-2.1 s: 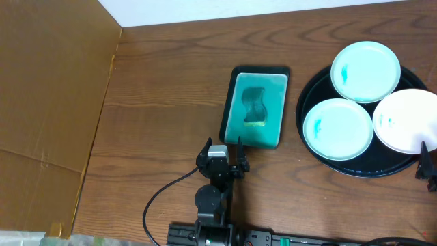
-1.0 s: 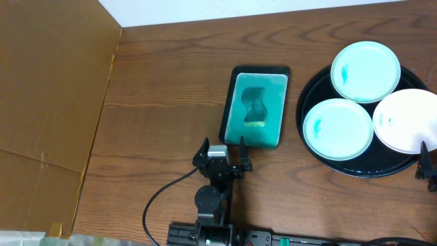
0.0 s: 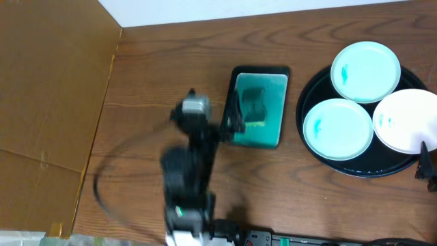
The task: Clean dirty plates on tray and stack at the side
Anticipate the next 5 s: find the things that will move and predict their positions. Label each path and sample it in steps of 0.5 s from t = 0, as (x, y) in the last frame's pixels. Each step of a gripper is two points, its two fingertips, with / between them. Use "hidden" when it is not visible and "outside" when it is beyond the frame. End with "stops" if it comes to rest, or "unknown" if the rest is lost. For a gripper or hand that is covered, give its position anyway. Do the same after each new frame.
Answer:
left gripper: (192, 89)/(235, 89) (249, 92)/(261, 91) (247, 101)/(265, 97) (246, 108)/(269, 101) (245, 109)/(268, 103) (245, 109)/(267, 105) (247, 109)/(265, 107) (246, 101)/(259, 99) (246, 100)/(259, 99) (250, 106)/(263, 105) (252, 110)/(266, 109)

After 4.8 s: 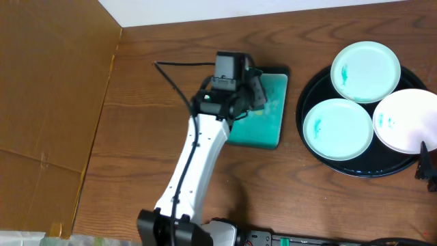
green and yellow sponge: (255, 94) (261, 120) (262, 101) (287, 101) (310, 103) (324, 116) (339, 130) stops
left gripper: (249, 96)/(263, 94) (254, 121)/(268, 120) (255, 103)/(269, 104) (280, 102)/(293, 105) (303, 104)/(316, 108) (318, 116)/(331, 120) (333, 128)/(345, 132) stops
right gripper: (423, 141)/(436, 141) (420, 142)/(436, 142) (404, 137)/(433, 139) (392, 95)/(412, 109) (379, 65)/(393, 88) (368, 84)/(380, 100) (356, 103)/(366, 112) (357, 107)/(367, 115) (358, 110)/(368, 117) (360, 111)/(369, 118) (362, 113)/(369, 120)

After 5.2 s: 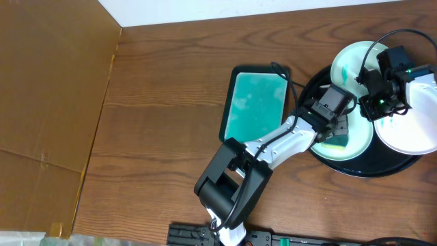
green and yellow sponge: (336, 132) (334, 131) (333, 129) hidden (338, 123) (315, 118) (317, 119) (325, 125) (308, 120) (275, 106) (244, 95)
mint green plate: (338, 129) (337, 129) (337, 128) (335, 126) (335, 126) (333, 124) (332, 124) (334, 125) (333, 125) (330, 122) (332, 115)
mint green plate: (365, 72) (366, 72) (367, 72) (371, 73) (371, 73) (376, 74) (376, 75) (377, 75) stops
white plate: (410, 122) (410, 123) (410, 123) (409, 128) (409, 128) (406, 134) (406, 135) (406, 135) (405, 136) (404, 138) (402, 139)
left gripper: (330, 128)/(343, 133) (328, 128)/(341, 132) (327, 127)/(340, 131) (318, 124)/(331, 128) (331, 122)/(344, 126) (309, 117)/(322, 120) (311, 117)/(324, 121) (318, 122)/(331, 125) (302, 118)/(315, 122) (268, 105)/(281, 108) (237, 95)/(251, 97)
right gripper: (363, 113)/(369, 120) (363, 114)/(369, 120) (363, 114)/(369, 120) (363, 114)/(369, 120) (363, 114)/(369, 120) (362, 115)/(368, 122) (362, 115)/(368, 121) (362, 115)/(368, 121) (361, 114)/(367, 120) (356, 112)/(363, 118) (355, 111)/(361, 116)

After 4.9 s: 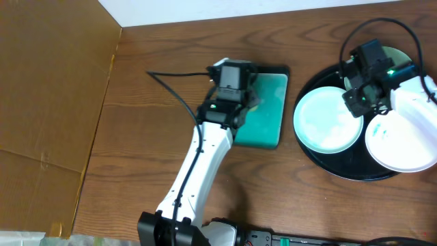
green and yellow sponge: (248, 94) (234, 97) stops
mint green plate: (328, 120) (341, 104) (338, 105) (336, 114) (334, 126) (333, 126) (332, 128) (334, 119) (338, 102) (342, 90) (365, 78)
left gripper: (241, 95)/(255, 96) (227, 96)/(241, 98) stops
right gripper: (352, 111)/(359, 115) (360, 113)/(366, 119) (356, 120)/(363, 126) (356, 119)/(362, 124) (357, 112)/(363, 115) (355, 121)/(362, 123) (355, 123)/(363, 123) (351, 112)/(358, 110) (341, 97)/(347, 91) (335, 86)/(341, 77) outside

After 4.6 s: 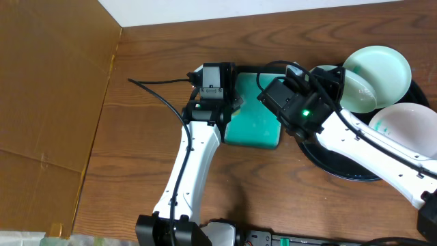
mint green plate: (343, 90) (371, 75) (399, 61) (425, 59) (436, 71) (436, 77) stops
mint green plate: (376, 77) (376, 77) (376, 77) (376, 77) (376, 77) (376, 77) (376, 77) (376, 77) (376, 77) (373, 77) (364, 77)
right gripper: (336, 85)/(342, 77) outside outside outside outside outside (393, 70)/(410, 69) (395, 75)/(411, 73) (399, 78)/(411, 76) (400, 79)/(408, 77) (396, 76)/(402, 75)

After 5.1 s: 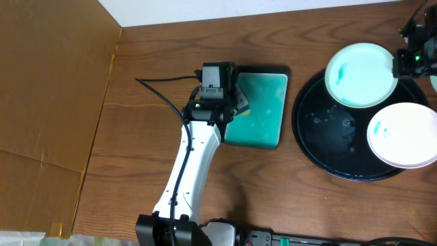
green and yellow sponge: (239, 98) (279, 94) (318, 91) hidden hidden (323, 89) (328, 99) hidden (274, 75) (238, 92) (238, 92)
mint green plate: (361, 75) (350, 87) (338, 100) (334, 104) (334, 104) (334, 104) (334, 104) (334, 104) (337, 94) (342, 69) (352, 62)
left gripper: (232, 99)/(246, 98) (270, 96)/(284, 97) (309, 92)/(321, 95) (320, 96)/(333, 99) (310, 100)/(323, 103) (316, 90)/(329, 93) (315, 96)/(328, 98) (295, 85)/(308, 88) (266, 78)/(280, 80) (231, 92)/(245, 94) (231, 92)/(245, 94)
right gripper: (394, 74)/(401, 74) (380, 84)/(387, 84) (366, 94)/(373, 94) (362, 98)/(369, 98) (362, 98)/(369, 98) (362, 98)/(369, 98) (362, 98)/(369, 98) (363, 98)/(369, 98) (361, 92)/(368, 93) (355, 74)/(361, 75) (354, 57)/(361, 50)

